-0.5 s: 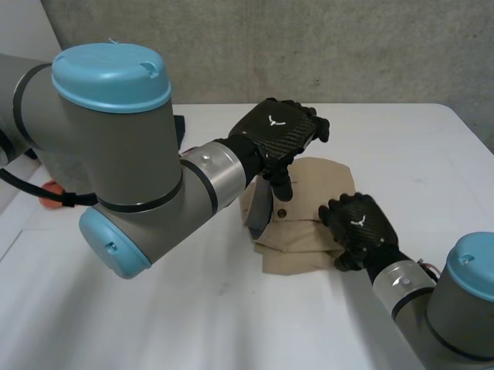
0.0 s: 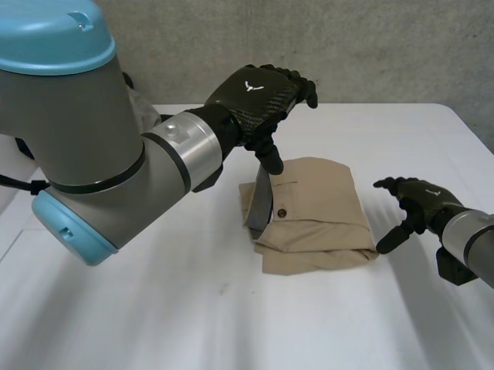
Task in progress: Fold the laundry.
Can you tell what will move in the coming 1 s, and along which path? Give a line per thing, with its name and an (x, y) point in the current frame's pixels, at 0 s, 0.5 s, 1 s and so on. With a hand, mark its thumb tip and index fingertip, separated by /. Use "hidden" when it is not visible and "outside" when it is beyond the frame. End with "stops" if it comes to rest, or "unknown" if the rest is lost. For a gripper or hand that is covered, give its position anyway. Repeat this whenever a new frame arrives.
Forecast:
folded tan trousers: (306, 217) (306, 217) (337, 178)
left black robot hand: (276, 170)/(313, 105) (267, 178)/(303, 115) (264, 178)/(299, 115)
right black robot hand: (381, 249)/(375, 185) (351, 261)/(343, 200) (379, 167)/(376, 143)

